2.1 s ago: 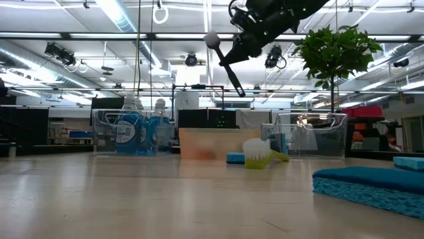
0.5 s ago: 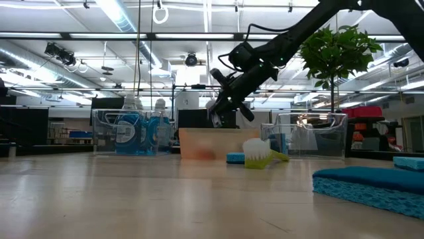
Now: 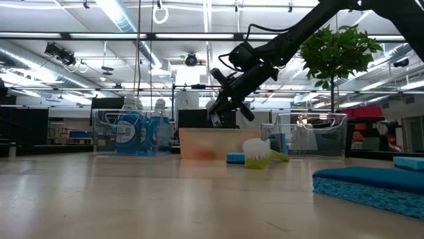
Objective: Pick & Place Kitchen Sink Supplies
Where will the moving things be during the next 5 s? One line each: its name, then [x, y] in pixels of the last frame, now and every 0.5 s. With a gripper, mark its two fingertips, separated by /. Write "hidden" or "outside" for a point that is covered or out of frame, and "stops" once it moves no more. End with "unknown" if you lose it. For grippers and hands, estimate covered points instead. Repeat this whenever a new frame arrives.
black dish brush: [214, 114] [213, 123] [212, 140] [212, 147] stops
robot's right gripper: [209, 112]/[209, 113] [208, 122]/[209, 122] [205, 117]/[210, 124] [203, 114]/[210, 123] [200, 104]/[206, 115] [196, 55]/[196, 66] [235, 58]/[231, 64] [265, 71]/[257, 76] [279, 80]/[263, 82] [283, 121]/[266, 119] [285, 126]/[268, 123]

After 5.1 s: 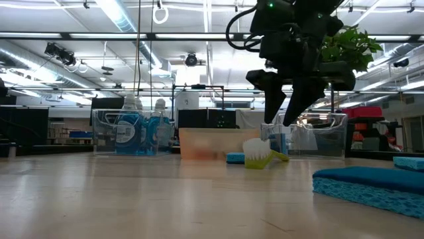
green dish brush: [264, 154] [264, 154] [264, 154] [264, 154] [264, 154] [264, 154] [264, 154] [261, 154] [261, 143] [254, 131] [240, 121]
robot's right gripper: [285, 126]/[268, 123] [284, 127]/[267, 124] [283, 127]/[267, 124] [282, 127]/[266, 124] [284, 136]/[268, 132] [280, 145]/[265, 140] [282, 158]/[266, 153] [277, 158]/[273, 157] [282, 156]/[278, 155] [260, 121]/[257, 121] [230, 86]/[229, 85]

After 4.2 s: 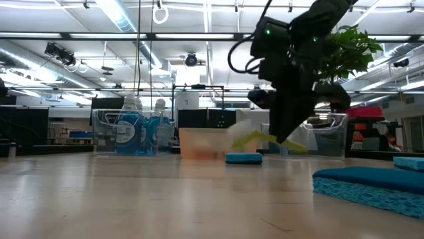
green dish brush: [263, 137] [249, 127] [234, 117] [220, 107] [216, 112] [211, 118] [216, 132] [224, 140] stops
robot's right gripper: [278, 142]/[275, 142] [243, 104]/[241, 104] [232, 87]/[231, 86] [229, 104]/[227, 103] [221, 117]/[219, 115] [219, 116]/[217, 114] [220, 117]/[217, 111] [218, 113]/[216, 107] [224, 109]/[224, 104] [229, 107]/[228, 106] [235, 125]/[233, 122]

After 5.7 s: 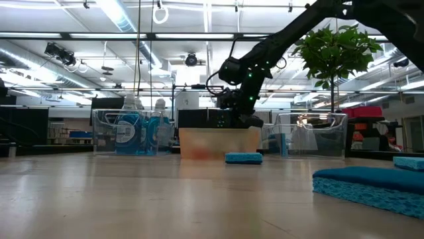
green dish brush: [224, 140] [224, 140] [223, 132] [221, 118] [212, 106] [207, 110] [215, 130] [223, 148] stops
robot's right gripper: [233, 137]/[230, 133] [234, 137]/[233, 136] [236, 132]/[236, 131] [237, 113]/[237, 113] [220, 101]/[221, 102] [210, 104]/[211, 105] [212, 115]/[215, 118] [208, 108]/[220, 120] [210, 76]/[214, 84] [212, 72]/[211, 78] [217, 75]/[216, 78]

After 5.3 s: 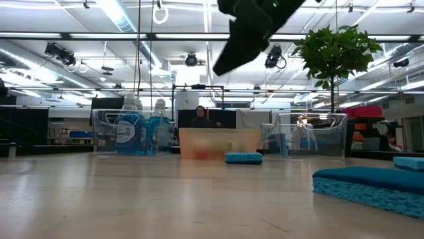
blue sponge: [244, 158] [244, 158] [244, 158] [244, 158] [243, 156] [231, 140] [210, 105] [208, 75] [241, 85] [269, 100] [283, 108]
robot's right gripper: [216, 73]/[219, 76] [240, 122]/[240, 119] [249, 148]/[249, 139] [242, 162]/[243, 152] [242, 161]/[242, 158] [239, 155]/[239, 154] [201, 94]/[201, 94] [198, 64]/[198, 64] [233, 79]/[233, 79] [276, 106]/[276, 106] [304, 109]/[304, 109]

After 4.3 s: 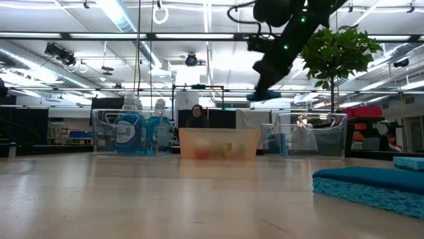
blue sponge: [264, 96] [277, 104] [291, 113] [299, 122] [297, 134] [295, 146] [294, 153] stops
robot's right gripper: [256, 95]/[256, 95] [301, 108]/[301, 108] [301, 111]/[300, 111] [300, 116]/[299, 116] [301, 119]/[298, 114] [299, 119]/[296, 112] [295, 101]/[291, 94] [300, 72]/[285, 80] [280, 39]/[261, 54] [312, 29]/[273, 55] [365, 93]/[313, 113]

